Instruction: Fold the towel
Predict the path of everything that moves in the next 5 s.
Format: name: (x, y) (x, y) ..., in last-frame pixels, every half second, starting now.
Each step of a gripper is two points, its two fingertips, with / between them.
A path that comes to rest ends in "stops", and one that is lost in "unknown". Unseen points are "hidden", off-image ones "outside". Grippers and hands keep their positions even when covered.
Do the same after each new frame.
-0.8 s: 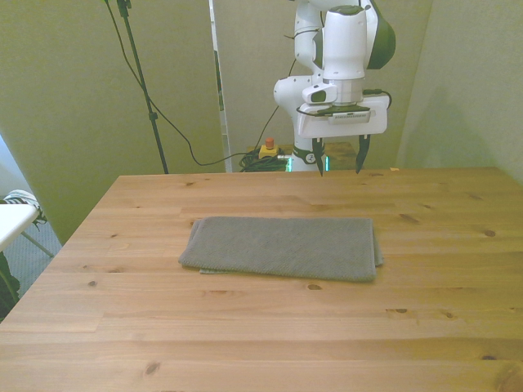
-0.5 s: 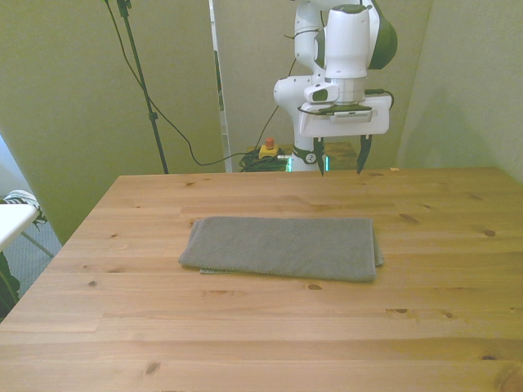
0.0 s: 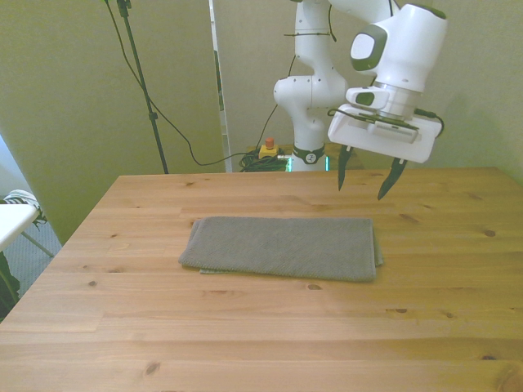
grey towel: (281, 247) (281, 247) (281, 247) (281, 247) (281, 247) (281, 247) (279, 246) (269, 241) (250, 233) (235, 233) (232, 234)
gripper: (341, 186)/(377, 194) (367, 219)/(402, 234) (365, 233)/(398, 248) (338, 232)/(370, 250) (334, 233)/(367, 251) (341, 239)/(362, 249) (344, 242)/(351, 245) (335, 224)/(335, 224) (272, 197)/(272, 197) (232, 199)/(233, 199) (226, 205)/(227, 206)

